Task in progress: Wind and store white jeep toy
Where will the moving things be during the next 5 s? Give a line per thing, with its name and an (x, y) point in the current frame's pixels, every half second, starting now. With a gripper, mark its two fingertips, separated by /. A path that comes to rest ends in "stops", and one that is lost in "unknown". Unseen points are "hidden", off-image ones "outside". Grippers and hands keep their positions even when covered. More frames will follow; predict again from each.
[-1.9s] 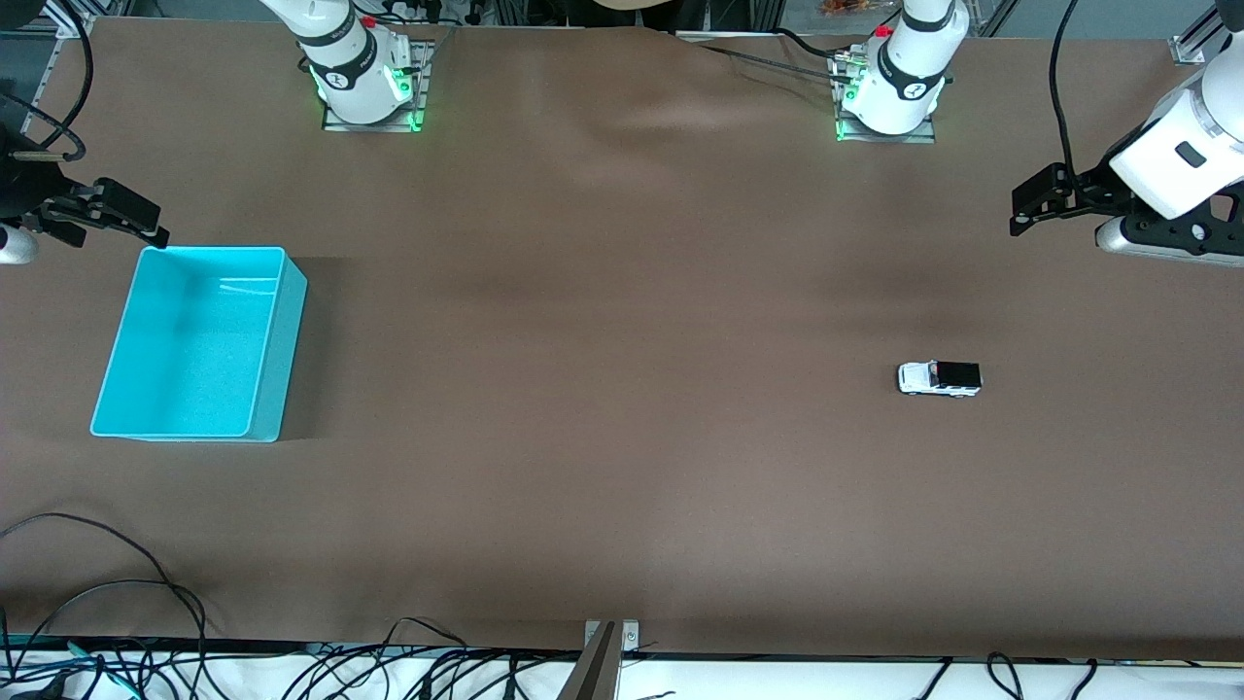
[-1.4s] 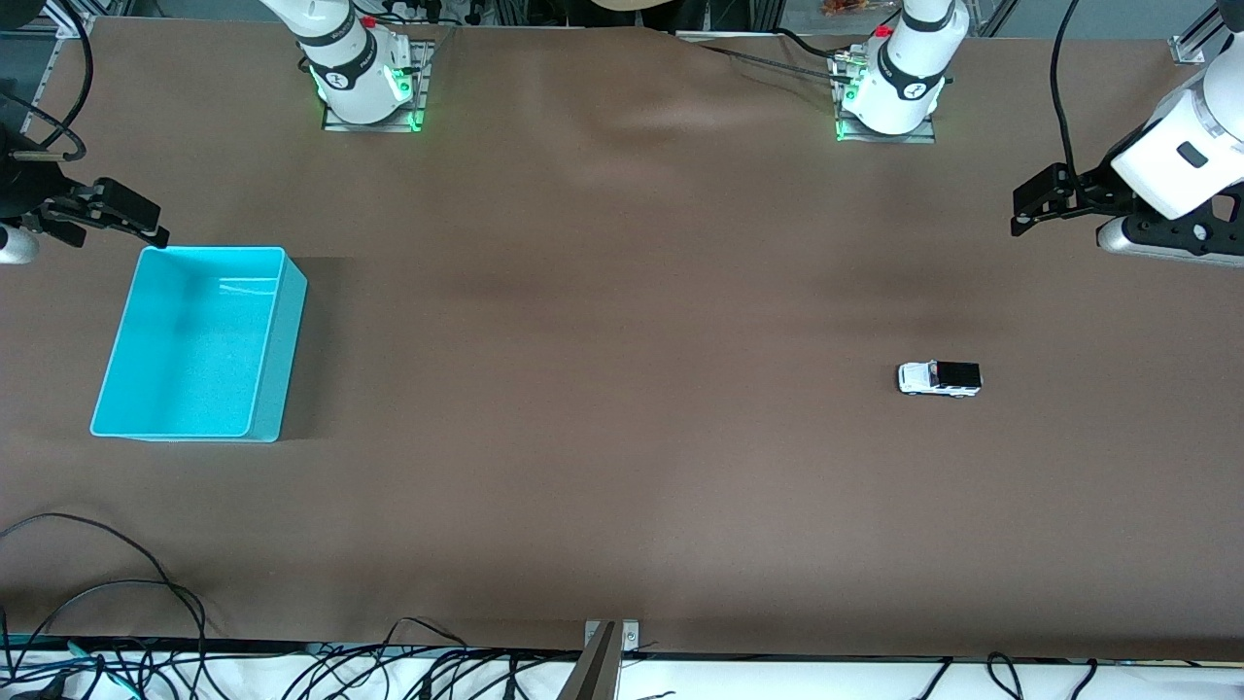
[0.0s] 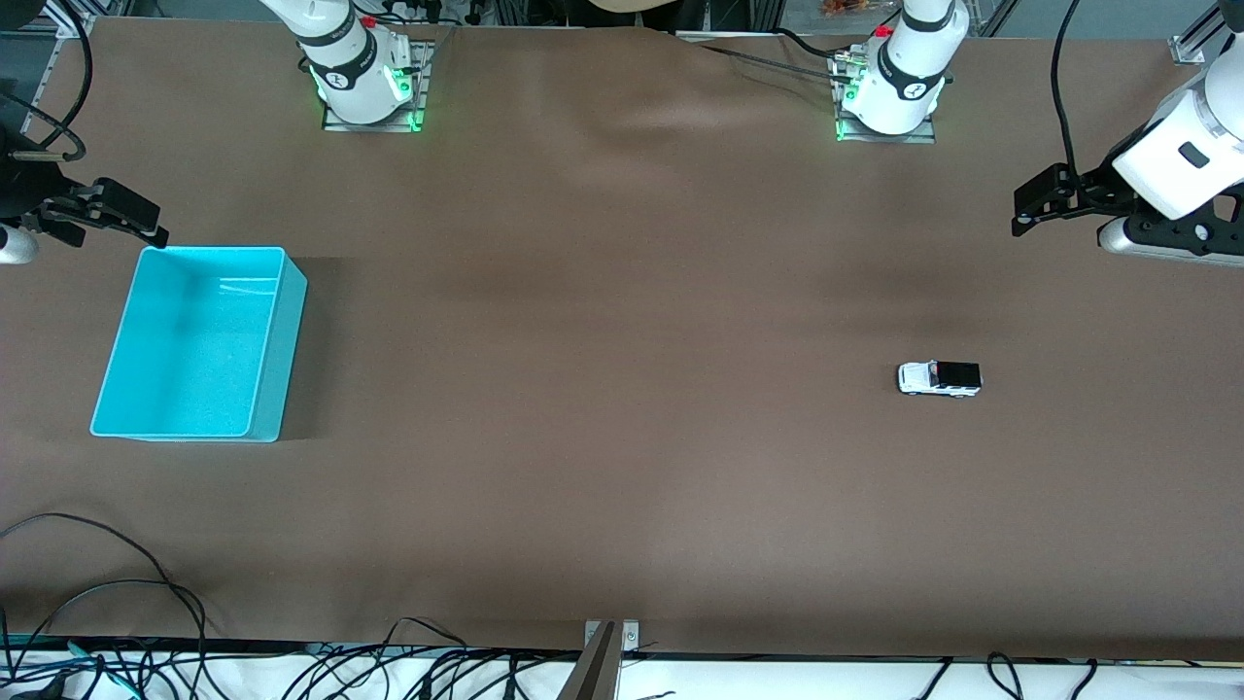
robot's left gripper: (1018, 227)/(1096, 237) (1017, 226)/(1094, 237) (1010, 223)/(1088, 234) (1006, 215)/(1082, 241) (1007, 234)/(1066, 282) (987, 287)/(1015, 346) (974, 311)/(983, 369) (966, 339)/(966, 392) (956, 345)/(954, 396) (955, 354)/(954, 403) (948, 360)/(946, 405)

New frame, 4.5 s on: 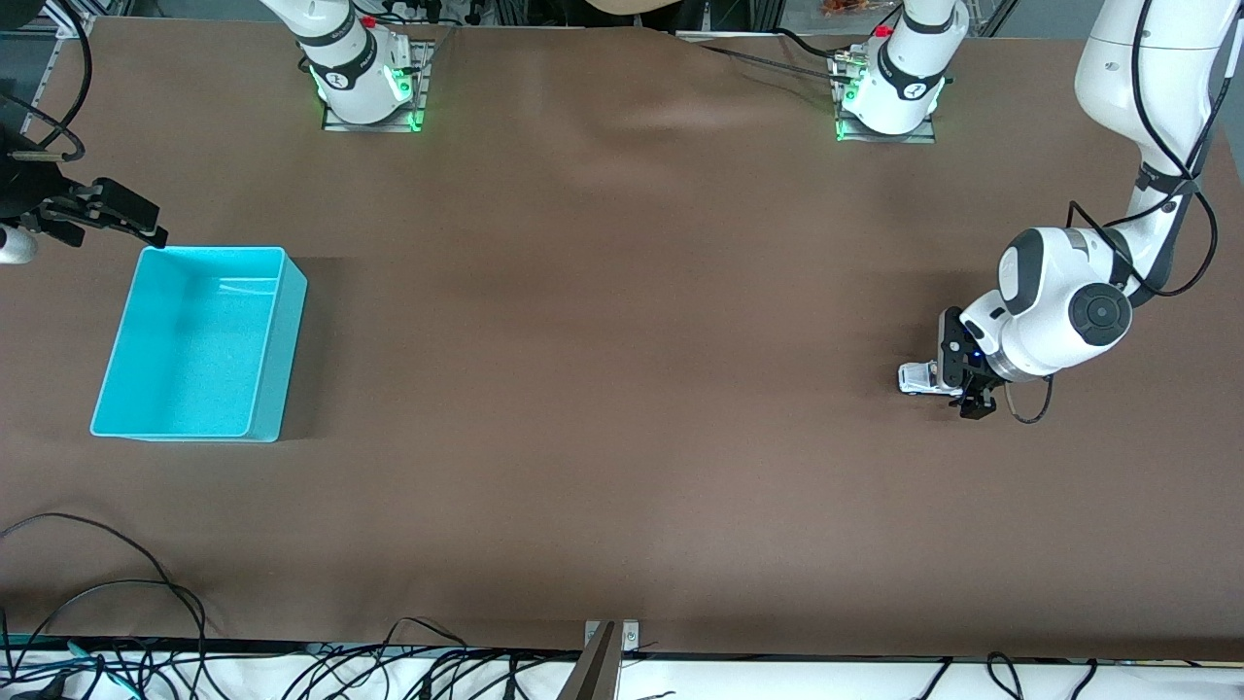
white jeep toy: (939, 379) (939, 379) (941, 380) (948, 381) (972, 380) (1001, 376) (1020, 371) (1028, 369) (1031, 368) (1009, 366) (972, 364)
robot's left gripper: (955, 354)/(954, 403) (948, 360)/(946, 405) (944, 372)/(942, 398) (949, 372)/(948, 398) (975, 370)/(974, 396) (1007, 365)/(1009, 391) (1026, 360)/(1029, 386) (1036, 358)/(1039, 383) (1041, 354)/(1045, 387) (1104, 337)/(1110, 392) (1132, 319)/(1150, 381)

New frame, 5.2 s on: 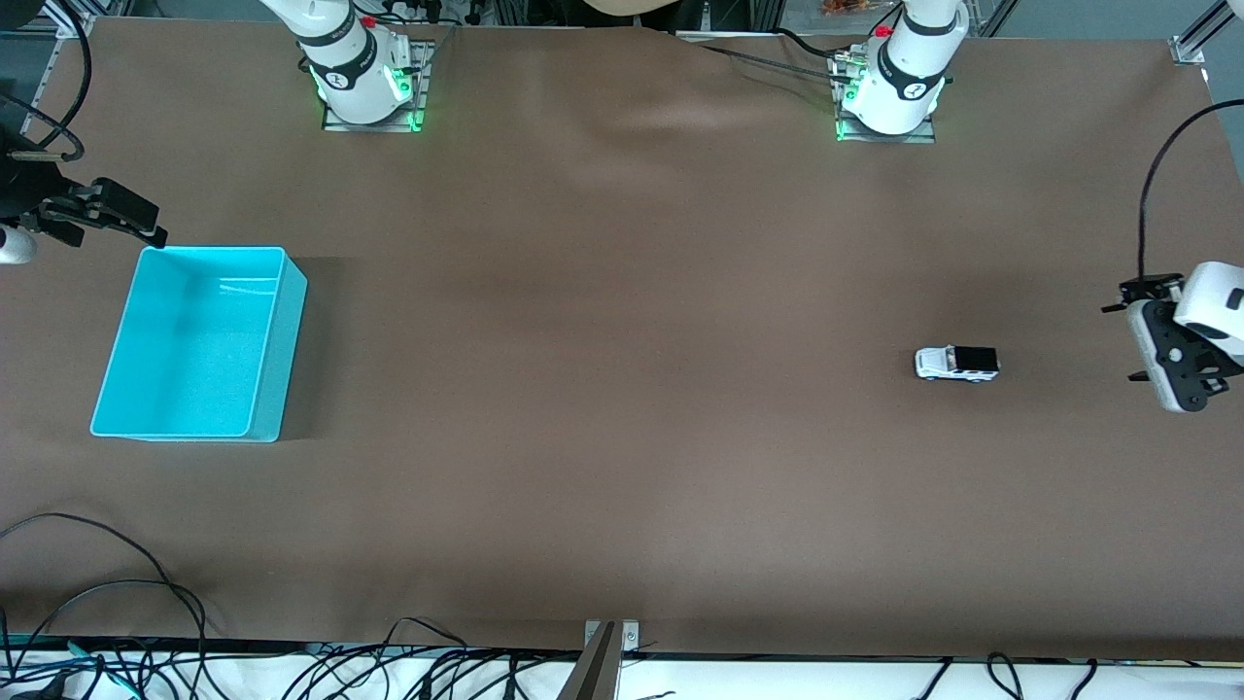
white jeep toy: (956, 364) (885, 360) (814, 357) (744, 355) (681, 353) (630, 352) (619, 351) stops
robot's left gripper: (1107, 311)/(1132, 372) (1053, 296)/(1088, 354) (1007, 280)/(1052, 335) (999, 263)/(1048, 318) (992, 242)/(1057, 285) (1023, 267)/(1099, 302) (1057, 265)/(1137, 284) (1060, 260)/(1141, 279) (1067, 259)/(1148, 277) (1075, 260)/(1156, 277) (1082, 260)/(1163, 276)
robot's right gripper: (83, 239)/(159, 241) (83, 239)/(159, 241) (83, 239)/(159, 241) (83, 239)/(159, 241) (83, 239)/(159, 241) (82, 239)/(159, 241) (107, 243)/(183, 242) (237, 272)/(310, 256) (399, 297)/(463, 268) (538, 322)/(586, 282) (575, 340)/(597, 288)

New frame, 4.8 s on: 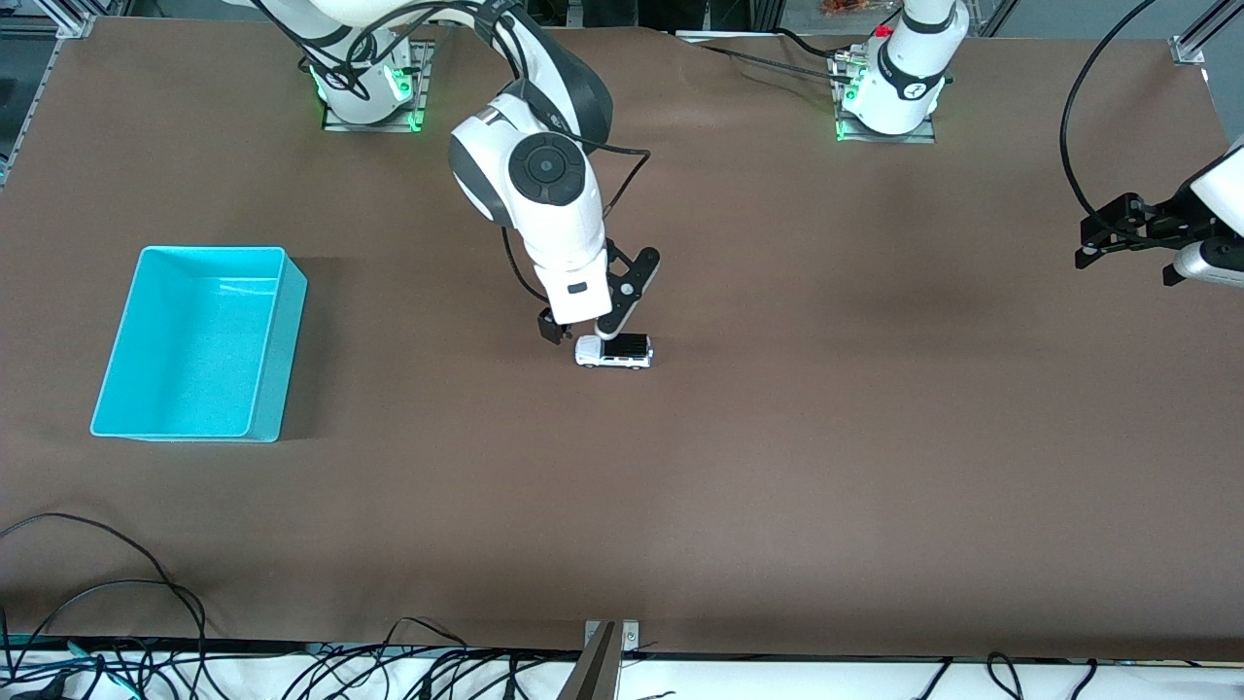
white jeep toy: (614, 350) (614, 350) (614, 350) (614, 353) (614, 356) hidden hidden hidden hidden (235, 321) (191, 298)
robot's left gripper: (1081, 260)/(1161, 276) (1078, 255)/(1157, 271) (1068, 249)/(1146, 266) (1067, 249)/(1145, 266) (1067, 249)/(1145, 266) (1065, 248)/(1143, 266) (1044, 246)/(1122, 267) (1041, 244)/(1118, 264) (1037, 239)/(1112, 260) stops
robot's right gripper: (565, 333)/(597, 285) (592, 350)/(609, 300) (597, 371)/(609, 324) (605, 377)/(611, 331) (609, 375)/(610, 348) (609, 381)/(612, 353) (560, 380)/(570, 349) (473, 383)/(483, 347) (328, 380)/(342, 342) (219, 338)/(229, 301) (169, 313)/(181, 278)

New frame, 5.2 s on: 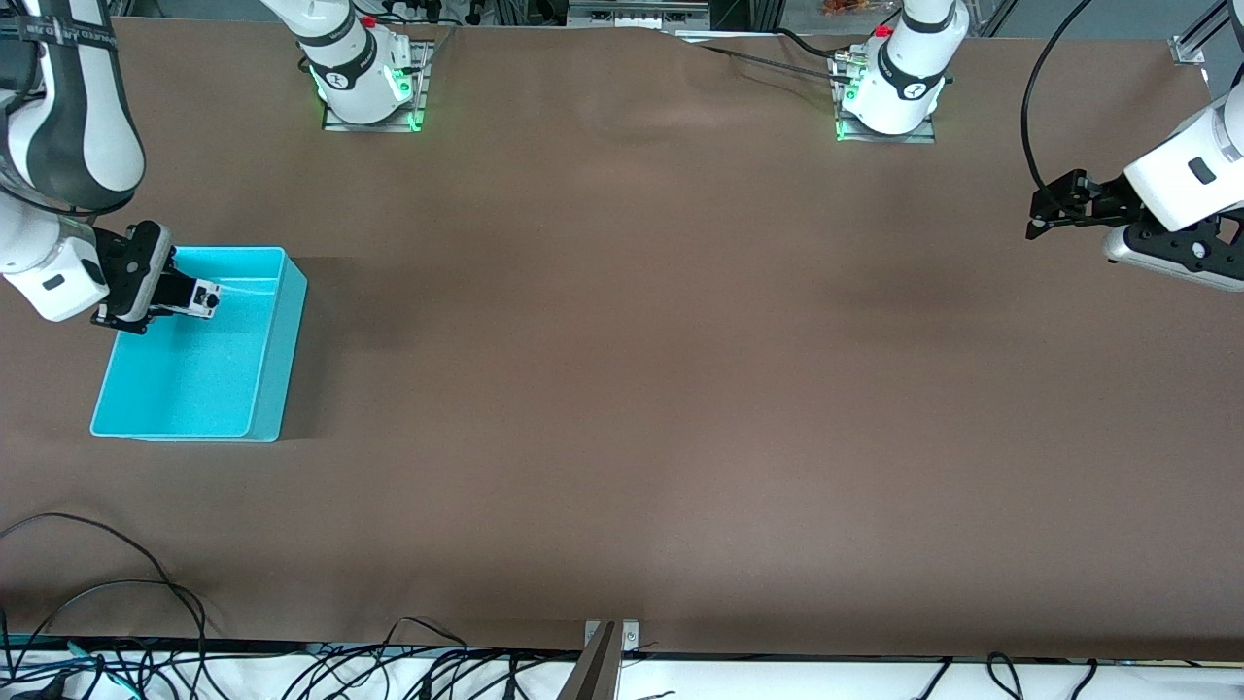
white jeep toy: (181, 294) (190, 298) (207, 311) (217, 315) (224, 315) stops
robot's right gripper: (168, 313)/(181, 280) (178, 319)/(186, 288) (198, 333)/(203, 304) (212, 332)/(216, 304) (219, 332)/(223, 303) (211, 345)/(219, 298) (180, 361)/(192, 310) (150, 340)/(176, 282) (121, 312)/(174, 261) (92, 292)/(168, 259) (77, 276)/(160, 271)

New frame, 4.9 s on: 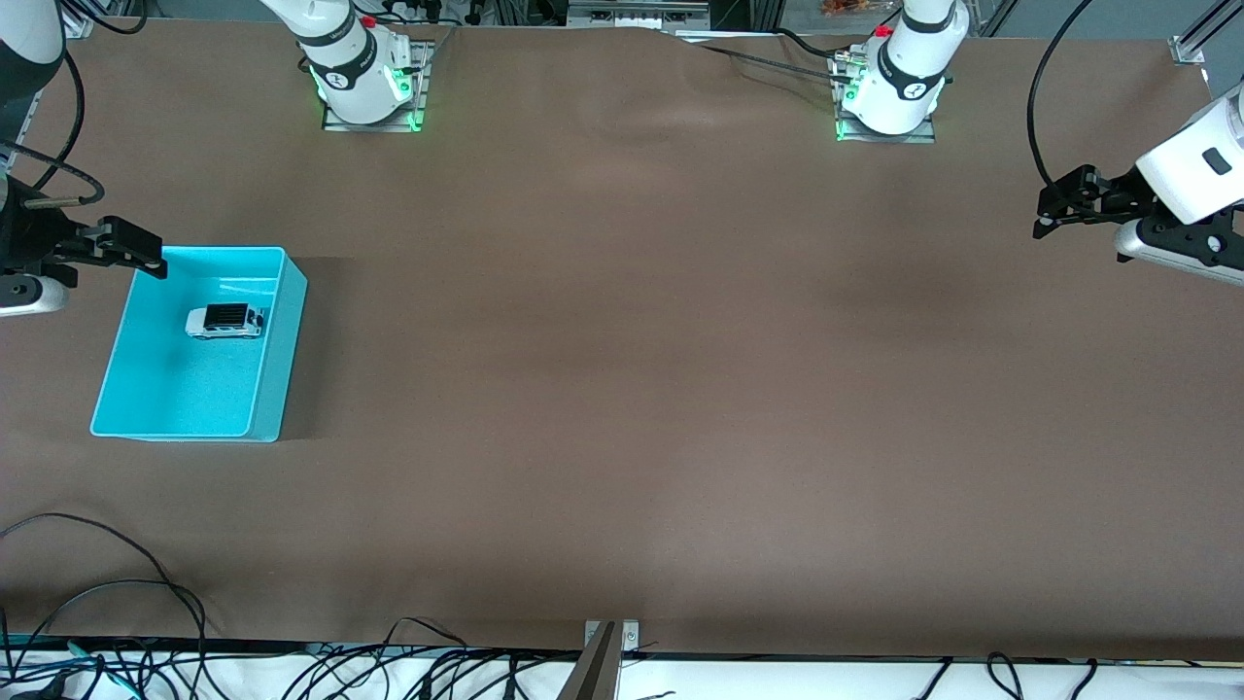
robot's right gripper: (78, 279)/(160, 271) (74, 246)/(157, 243) (85, 204)/(166, 202) (113, 217)/(188, 210) (100, 228)/(179, 221) (89, 229)/(170, 223) (75, 251)/(159, 246) (75, 253)/(159, 247) (81, 253)/(163, 247) (90, 248)/(167, 248) (90, 248)/(167, 248)

